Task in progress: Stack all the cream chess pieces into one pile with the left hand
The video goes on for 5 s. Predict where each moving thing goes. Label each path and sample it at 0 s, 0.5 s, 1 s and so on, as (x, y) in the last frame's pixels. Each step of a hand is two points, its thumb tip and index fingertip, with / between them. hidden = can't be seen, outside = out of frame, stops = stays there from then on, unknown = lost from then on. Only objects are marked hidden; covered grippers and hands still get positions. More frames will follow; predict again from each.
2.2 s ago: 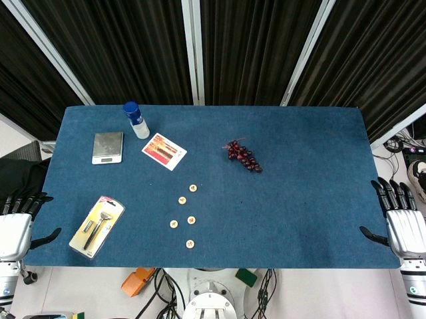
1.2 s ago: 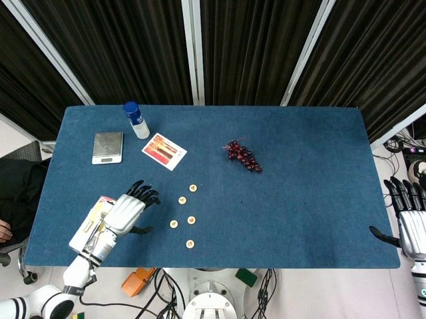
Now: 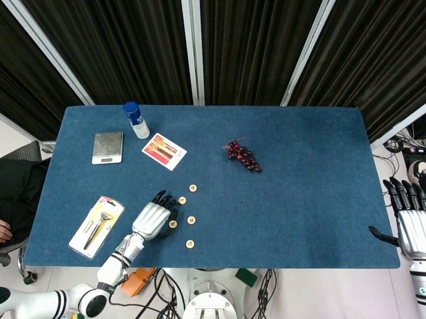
cream round chess piece: (172, 224) (177, 207) (181, 199) stops
left robot hand: (170, 229)/(174, 219) (176, 213)/(178, 202) (180, 204)/(181, 194) (181, 204)/(183, 194) (180, 205)/(182, 195) (180, 205)/(181, 194) (180, 205)/(182, 194) (185, 202)/(187, 189) (193, 196)/(195, 182) stops
right robot hand: (369, 227)/(383, 180) (371, 227)/(386, 181) (372, 227)/(388, 181) (373, 228)/(389, 181) (373, 228)/(389, 181) (373, 228)/(389, 181) (374, 228)/(390, 181) (374, 228)/(390, 181) (376, 228)/(392, 182) stops

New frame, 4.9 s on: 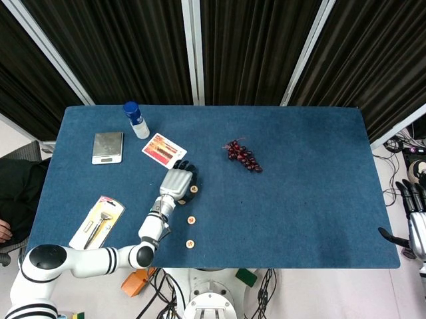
cream round chess piece: (194, 189) (194, 189) (183, 198) (183, 198) (182, 198) (182, 199) hidden hidden hidden hidden hidden
cream round chess piece: (191, 220) (191, 220) (191, 220) (191, 220) (191, 220) (191, 220) (191, 220) (191, 220) (191, 220) (191, 220) (190, 211)
left robot hand: (193, 194)/(194, 184) (192, 195)/(194, 185) (183, 203)/(184, 193) (183, 203)/(184, 193) (182, 203)/(183, 193) (182, 203)/(182, 193) (185, 208)/(187, 197) (192, 217)/(196, 205) (192, 225)/(194, 214) (191, 225)/(194, 215) (190, 216)/(193, 205)

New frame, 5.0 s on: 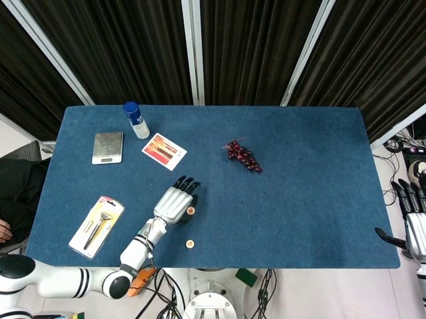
cream round chess piece: (190, 211) (186, 200) (183, 198) (182, 198) (182, 198) (182, 198) hidden (182, 198) stops
left robot hand: (190, 216)/(193, 205) (186, 205)/(188, 194) (183, 204)/(185, 194) (182, 203)/(184, 193) (182, 203)/(184, 193) (183, 207)/(186, 196) (186, 225)/(191, 214) (186, 248)/(192, 234) (185, 250)/(192, 237) (186, 249)/(191, 239) (186, 241)/(190, 231)

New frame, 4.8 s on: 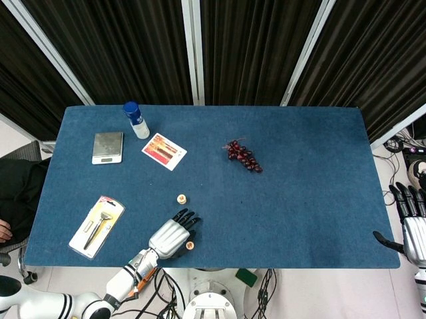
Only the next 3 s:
cream round chess piece: (190, 245) (188, 221) (183, 202) (181, 197) stops
left robot hand: (186, 250)/(190, 240) (185, 227)/(188, 217) (181, 208)/(183, 197) (178, 202)/(180, 192) (178, 202)/(179, 191) (176, 203)/(179, 190) (170, 206)/(180, 183)

